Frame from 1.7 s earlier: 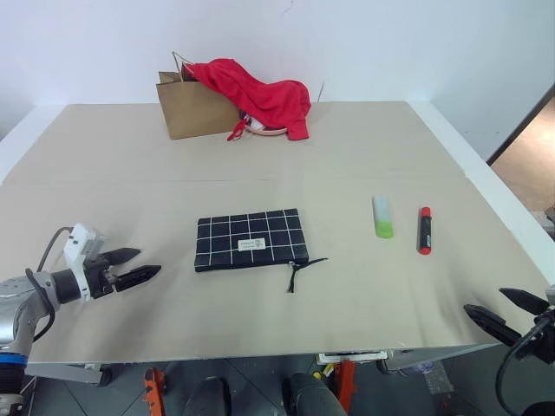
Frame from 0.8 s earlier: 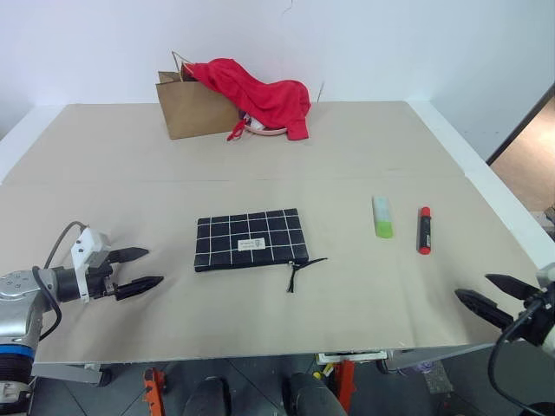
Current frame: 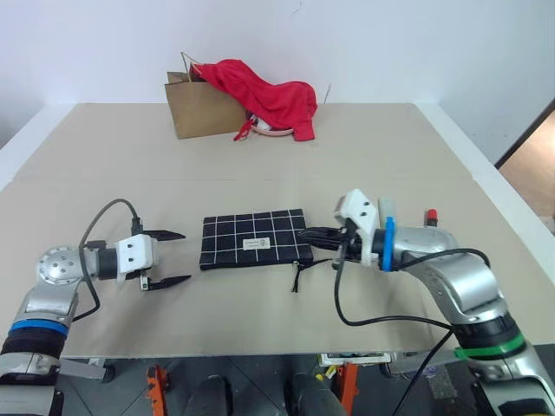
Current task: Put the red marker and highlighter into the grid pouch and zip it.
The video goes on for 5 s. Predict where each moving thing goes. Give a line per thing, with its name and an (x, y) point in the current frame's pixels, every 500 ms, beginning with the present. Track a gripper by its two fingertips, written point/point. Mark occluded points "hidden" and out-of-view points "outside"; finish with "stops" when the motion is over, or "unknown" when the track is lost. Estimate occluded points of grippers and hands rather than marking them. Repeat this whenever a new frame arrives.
black grid zipper pouch: (257, 239) (255, 239) (254, 238) (255, 235) (256, 230) (261, 210) (266, 192) stops
left gripper: (186, 237)/(192, 276) (202, 229)/(206, 270) (219, 221)/(220, 264) (227, 225)/(228, 258) (232, 234)/(233, 250) (237, 222)/(239, 228) (243, 203)/(245, 209) (246, 203)/(248, 209) (248, 204)/(250, 210) stops
right gripper: (301, 231)/(297, 235) (296, 240)/(293, 244) (291, 249)/(290, 254) (295, 227)/(290, 235) (303, 186)/(291, 201) (331, 163)/(313, 181) (338, 178)/(318, 194) (317, 194)/(307, 203) (301, 205)/(298, 209) (277, 215)/(274, 218) (246, 223)/(244, 226)

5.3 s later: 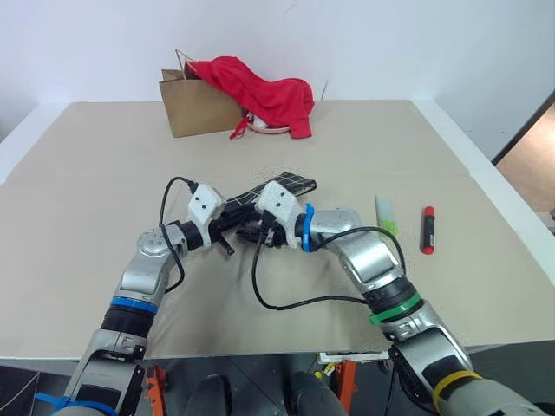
black grid zipper pouch: (268, 194) (273, 196) (286, 206) (288, 208) (290, 210) (288, 213) (288, 216) stops
red and black marker: (428, 230) (430, 231) (428, 231) (426, 230) (423, 230) (374, 232) (350, 234) hidden hidden hidden hidden
left gripper: (251, 207)/(252, 213) (254, 210)/(255, 217) (262, 217)/(264, 223) (262, 218)/(264, 224) (263, 219)/(265, 225) (262, 222)/(264, 228) (262, 225)/(263, 232) (261, 228)/(263, 234) (261, 231)/(263, 237) stops
right gripper: (243, 224)/(235, 233) (353, 212)/(335, 230) (412, 216)/(390, 218) (419, 227)/(404, 230) (426, 239)/(417, 243) (390, 235)/(382, 246) (355, 232)/(350, 246) (317, 231)/(314, 243) (279, 231)/(278, 240) (369, 172)/(350, 197) (401, 218)/(374, 222)

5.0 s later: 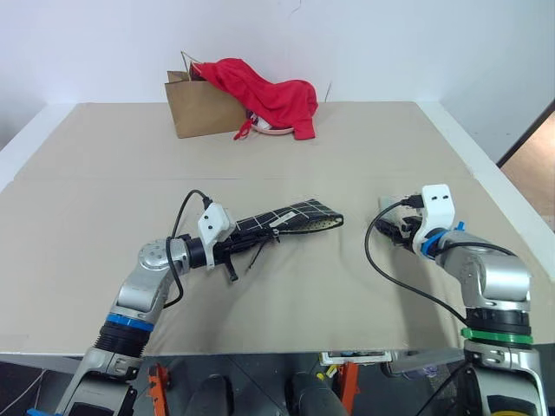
green highlighter: (389, 218) (389, 211) (387, 187) (373, 205) (359, 224) (342, 229) (314, 229) (285, 228) hidden hidden hidden
right gripper: (401, 218)/(374, 222) (398, 216)/(378, 222) (401, 190)/(385, 205) (387, 206)/(375, 222) (373, 221)/(366, 239) (355, 225)/(350, 246) (324, 223)/(320, 250) (293, 221)/(290, 255) (300, 224)/(294, 260) (318, 237)/(305, 267) (292, 241)/(279, 256)

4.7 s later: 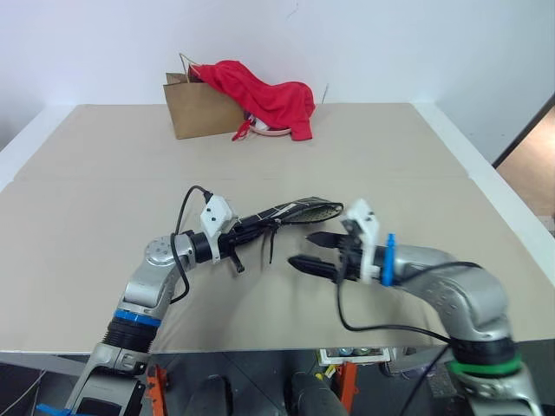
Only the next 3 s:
black grid zipper pouch: (290, 215) (289, 212) (289, 209) (292, 210) (294, 209) (303, 215) (316, 228)
left gripper: (265, 224)/(266, 231) (267, 222)/(268, 228) (268, 221)/(269, 227) (266, 220)/(268, 226) (264, 218)/(266, 224) (274, 221)/(276, 227) (290, 228)/(291, 234)
right gripper: (306, 237)/(288, 260) (282, 243)/(273, 254) (273, 239)/(271, 242) (311, 225)/(309, 229) (354, 224)/(346, 232) (384, 228)/(368, 243) (430, 225)/(412, 242)

